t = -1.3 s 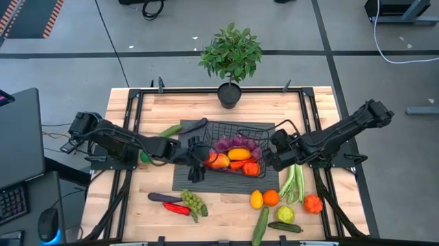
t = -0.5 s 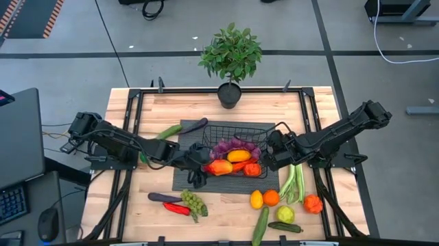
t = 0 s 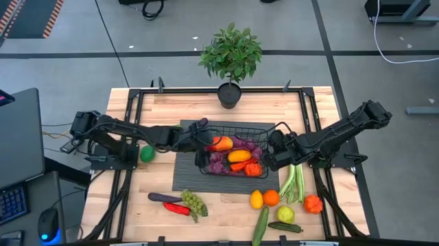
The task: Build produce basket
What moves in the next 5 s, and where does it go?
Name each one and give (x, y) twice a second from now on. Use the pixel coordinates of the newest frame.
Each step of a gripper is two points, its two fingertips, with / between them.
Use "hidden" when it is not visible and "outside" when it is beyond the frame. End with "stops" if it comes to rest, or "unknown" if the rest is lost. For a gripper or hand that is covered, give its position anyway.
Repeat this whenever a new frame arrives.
red-orange mango: (219, 143) (218, 147) (217, 151) (216, 154) (217, 149) (219, 149) (223, 156) (225, 160) stops
robot's left gripper: (212, 140)/(215, 151) (208, 147)/(211, 158) (205, 153)/(208, 164) (209, 148)/(211, 160) (209, 142)/(212, 153) (210, 141)/(214, 153) (210, 141)/(214, 154) (198, 132)/(201, 147) (175, 122)/(180, 135) (179, 121)/(183, 132) (186, 123)/(190, 133)
robot's right gripper: (263, 150)/(276, 142) (257, 147)/(269, 139) (254, 145)/(266, 136) (254, 148)/(265, 139) (254, 163)/(264, 153) (253, 164)/(263, 154) (251, 160)/(262, 149) (252, 160)/(262, 149) (251, 160)/(261, 149) (248, 162)/(256, 149) (250, 153)/(259, 139)

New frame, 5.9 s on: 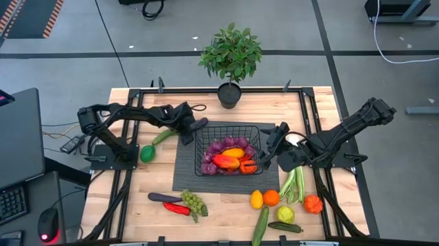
purple eggplant: (193, 126) (191, 111) (215, 121) (224, 139) (226, 152) stops
green cucumber: (166, 135) (166, 135) (166, 135) (166, 135) (166, 135) (166, 135) (166, 135) (169, 131) (178, 122) (188, 117) (205, 131)
robot's left gripper: (189, 130)/(191, 134) (188, 115)/(189, 117) (209, 126)/(210, 129) (215, 136)/(217, 143) (192, 126)/(197, 138) (170, 126)/(174, 135) (163, 127)/(169, 134) (161, 131)/(169, 137) (172, 128)/(175, 131) (190, 112)/(194, 116) (211, 133)/(212, 140)
robot's right gripper: (251, 145)/(260, 131) (253, 139)/(263, 125) (255, 133)/(264, 119) (251, 132)/(260, 117) (250, 131)/(259, 118) (248, 134)/(257, 121) (241, 138)/(250, 126) (239, 139)/(248, 126) (239, 141)/(248, 128) (247, 142)/(255, 129) (252, 139)/(261, 126)

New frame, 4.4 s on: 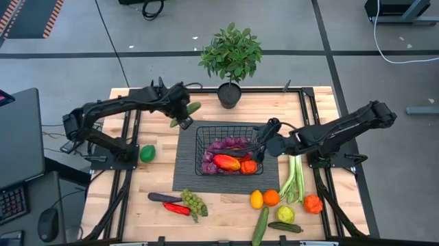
green cucumber: (185, 114) (201, 128) (218, 141) (222, 147) stops
orange: (271, 197) (271, 197) (271, 197) (271, 197) (271, 197) (271, 197) (271, 197) (271, 197) (271, 197) (271, 192) (267, 178)
robot's left gripper: (184, 114)/(188, 118) (210, 129)/(211, 135) (221, 142)/(222, 149) (220, 137)/(223, 150) (216, 135)/(217, 150) (210, 132)/(212, 146) (200, 136)/(203, 150) (196, 148)/(198, 162) stops
robot's right gripper: (245, 143)/(254, 129) (252, 138)/(261, 125) (253, 141)/(261, 128) (256, 138)/(264, 126) (263, 152)/(270, 140) (273, 169)/(277, 155) (278, 194)/(282, 179) (276, 206)/(279, 189) (269, 205)/(273, 188) (271, 200)/(274, 187) (261, 182)/(264, 167)

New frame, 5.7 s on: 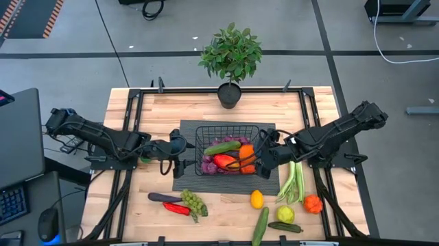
yellow lemon: (257, 200) (257, 200) (257, 200) (257, 200) hidden hidden hidden (238, 159) (239, 162) stops
robot's left gripper: (195, 147)/(197, 161) (202, 143)/(204, 157) (202, 148)/(203, 163) (203, 146)/(204, 162) (203, 144)/(204, 160) (202, 145)/(204, 161) (202, 145)/(203, 161) (202, 145)/(203, 161) (201, 146)/(202, 161) (198, 151)/(200, 166) (193, 169)/(190, 185)
robot's right gripper: (250, 163)/(255, 145) (254, 179)/(260, 162) (258, 200)/(267, 186) (255, 206)/(267, 196) (252, 201)/(265, 192) (257, 202)/(266, 194) (245, 184)/(252, 175) (233, 162)/(240, 151) (235, 171)/(243, 158) (253, 198)/(260, 183) (264, 219)/(262, 200)

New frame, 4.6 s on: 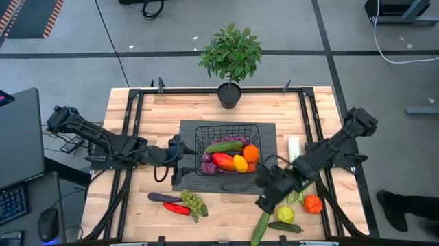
green cucumber: (261, 227) (261, 227) (261, 227) (261, 227) (259, 225) (252, 218) (238, 196) (225, 165) (220, 154) (216, 152) (215, 152)
robot's left gripper: (198, 154)/(199, 169) (189, 174)/(186, 189) (178, 192)/(171, 207) (178, 198)/(172, 212) (180, 199)/(174, 213) (182, 197)/(176, 211) (185, 198)/(179, 213) (183, 200)/(177, 215) (185, 200)/(180, 214) (191, 191)/(186, 205) (199, 191)/(195, 202)
robot's right gripper: (256, 203)/(262, 187) (264, 220)/(261, 202) (268, 224)/(260, 205) (271, 227)/(261, 210) (266, 224)/(259, 208) (262, 220)/(260, 215) (247, 194)/(246, 191) (235, 162)/(234, 158) (234, 162)/(234, 147) (238, 159)/(241, 142) (252, 152)/(256, 135)

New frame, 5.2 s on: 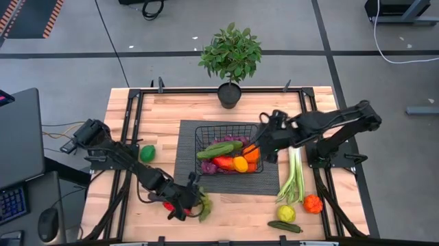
green grapes: (201, 203) (203, 204) (203, 203) (204, 200) (210, 187) (216, 175) (219, 164) (215, 163) stops
robot's left gripper: (205, 196)/(203, 202) (205, 192)/(204, 196) (207, 194)/(198, 207) (209, 196)/(201, 206) (211, 200)/(208, 205) (227, 168)/(226, 173) (211, 158)/(210, 171) (189, 160)/(189, 174) (179, 146)/(183, 159) (165, 148)/(170, 157) (142, 149)/(152, 154)
robot's right gripper: (259, 146)/(264, 128) (273, 142)/(278, 125) (272, 152)/(278, 135) (275, 160)/(281, 143) (276, 165)/(281, 147) (277, 166)/(282, 149) (281, 163)/(286, 146) (276, 167)/(282, 151) (264, 169)/(271, 153) (256, 170)/(264, 156) (255, 171)/(262, 155)

